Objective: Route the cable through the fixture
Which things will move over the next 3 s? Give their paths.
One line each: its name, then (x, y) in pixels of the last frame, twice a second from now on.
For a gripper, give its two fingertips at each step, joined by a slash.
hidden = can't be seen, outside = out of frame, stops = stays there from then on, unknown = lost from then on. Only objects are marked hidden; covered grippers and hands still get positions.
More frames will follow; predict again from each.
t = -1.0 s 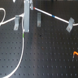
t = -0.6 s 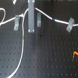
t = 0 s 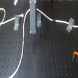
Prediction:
white cable with colored bands: (24, 23) (24, 24) (24, 24) (25, 25) (25, 26) stops
robot gripper: (32, 10)/(34, 10) (32, 11)/(35, 11) (32, 11)/(34, 11) (32, 13)/(35, 13) (33, 14)/(35, 14) (33, 14)/(36, 14) (32, 15)/(35, 15)

